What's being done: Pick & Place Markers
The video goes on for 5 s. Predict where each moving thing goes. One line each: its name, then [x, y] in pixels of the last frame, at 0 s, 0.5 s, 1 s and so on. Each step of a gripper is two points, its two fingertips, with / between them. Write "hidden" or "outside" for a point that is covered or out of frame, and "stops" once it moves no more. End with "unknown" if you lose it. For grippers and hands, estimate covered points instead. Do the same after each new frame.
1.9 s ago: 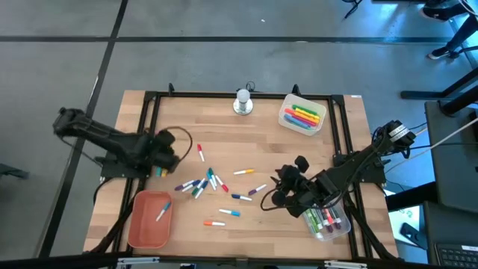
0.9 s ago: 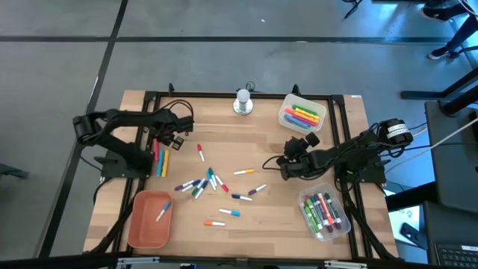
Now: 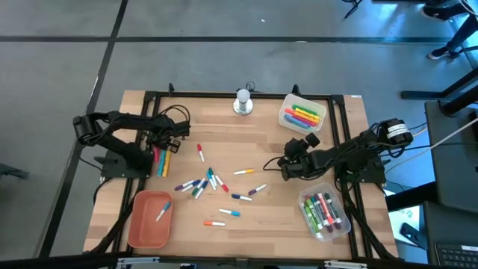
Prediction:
pink marker: [157, 150] [158, 150] [167, 144] [187, 132] [219, 120] [245, 126] [254, 136] [255, 142] [255, 144] stops
robot's left gripper: [156, 144]/[161, 146] [163, 143]/[167, 145] [169, 136]/[173, 138] [186, 122]/[189, 124] [223, 112]/[226, 114] [249, 120]/[250, 122] [257, 133]/[257, 136] [258, 135]/[257, 138] [258, 138]/[258, 142] stops
robot's right gripper: [287, 143]/[292, 139] [286, 144]/[291, 140] [284, 146]/[289, 142] [281, 146]/[286, 141] [298, 134]/[304, 130] [278, 140]/[282, 135] [267, 142]/[272, 132] [253, 152]/[256, 141] [250, 154]/[253, 143] stops

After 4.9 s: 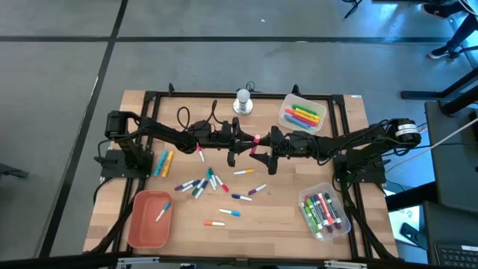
pink marker: [255, 146] [255, 150] [255, 153] [272, 150] [295, 137] hidden hidden hidden hidden hidden [315, 120]
robot's left gripper: [258, 139]/[258, 143] [258, 145]/[258, 149] [258, 150]/[258, 154] [258, 149]/[257, 156] [258, 148]/[258, 155] [258, 150]/[258, 157] [252, 137]/[254, 144] [250, 131]/[252, 137] [252, 135]/[254, 142] [255, 142]/[256, 150] [248, 134]/[250, 142]
robot's right gripper: [249, 156]/[251, 144] [249, 153]/[252, 143] [248, 158]/[249, 156] [269, 146]/[271, 143] [300, 140]/[303, 137] [302, 126]/[304, 124] [298, 119]/[301, 116] [305, 113]/[307, 111] [309, 113]/[313, 109] [304, 117]/[311, 111] [275, 135]/[280, 126]

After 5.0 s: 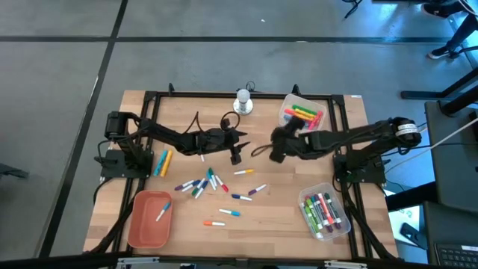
yellow marker: [167, 164] [167, 164] [167, 164] [167, 164] [167, 164] [167, 164] [194, 161] [220, 157] [238, 153] stops
robot's left gripper: [248, 134]/[250, 142] [239, 138]/[242, 145] [241, 157]/[241, 163] [215, 157]/[219, 166] [169, 156]/[176, 162] [167, 161]/[172, 166] [197, 161]/[199, 162] [230, 163]/[231, 165] [239, 151]/[239, 154] [240, 153]/[240, 155] [240, 155]/[240, 158]
robot's right gripper: [275, 135]/[280, 126] [260, 148]/[263, 142] [267, 167]/[267, 167] [265, 171]/[265, 171] [269, 171]/[269, 171] [271, 172]/[271, 172] [269, 162]/[269, 162] [246, 174]/[246, 173] [233, 175]/[235, 167] [231, 168]/[234, 159] [239, 163]/[244, 154]

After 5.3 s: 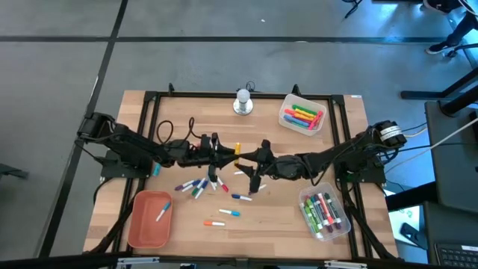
yellow marker: [237, 155] [237, 155] [237, 158] [238, 160] [257, 141] hidden hidden hidden [305, 112] stops
robot's left gripper: [239, 153]/[239, 155] [239, 153]/[239, 156] [239, 156]/[239, 158] [240, 157]/[240, 160] [238, 149]/[240, 156] [235, 150]/[238, 156] [234, 154]/[236, 160] [223, 157]/[225, 162] [196, 160]/[199, 166] [173, 155]/[178, 159] [162, 154]/[166, 158]
robot's right gripper: [235, 165]/[239, 156] [234, 166]/[236, 157] [233, 168]/[235, 159] [234, 166]/[234, 163] [255, 141]/[257, 138] [287, 123]/[289, 120] [304, 116]/[307, 112] [299, 124]/[305, 117] [280, 149]/[285, 142] [275, 168]/[281, 161] [274, 169]/[279, 162]

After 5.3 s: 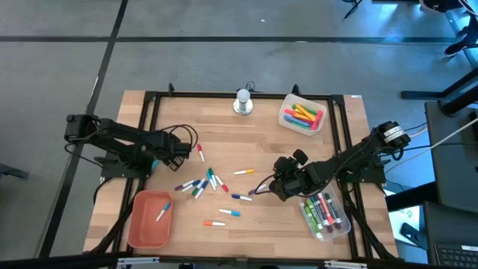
teal marker: [158, 159] [159, 159] [160, 158] hidden [244, 160] [246, 162] hidden hidden [301, 112] stops
robot's left gripper: [160, 153]/[165, 157] [164, 153]/[167, 157] [178, 147]/[181, 150] [233, 146]/[234, 149] [247, 154]/[248, 157] [247, 154]/[248, 159] [239, 142]/[242, 148] [240, 141]/[242, 147] [232, 151]/[233, 157] [247, 167]/[246, 174] [246, 165]/[246, 172]
robot's right gripper: [274, 169]/[279, 162] [274, 170]/[279, 164] [273, 171]/[278, 165] [244, 167]/[247, 160] [238, 168]/[239, 158] [243, 167]/[244, 164] [292, 131]/[294, 129] [306, 117]/[312, 113] [284, 134]/[292, 128] [269, 164]/[274, 156] [269, 164]/[276, 156]

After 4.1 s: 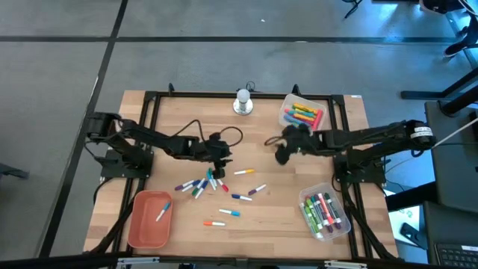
robot's left gripper: [232, 155]/[233, 160] [248, 167]/[247, 175] [245, 165]/[245, 171] [244, 167]/[244, 169] [245, 166]/[245, 166] [227, 162]/[227, 162] [199, 162]/[200, 163] [200, 150]/[199, 157] [204, 149]/[201, 155] [201, 152]/[200, 156] [205, 150]/[205, 151]
robot's right gripper: [276, 142]/[283, 135] [270, 162]/[275, 154] [269, 163]/[275, 156] [260, 163]/[265, 156] [260, 171]/[263, 165] [263, 176]/[266, 169] stops

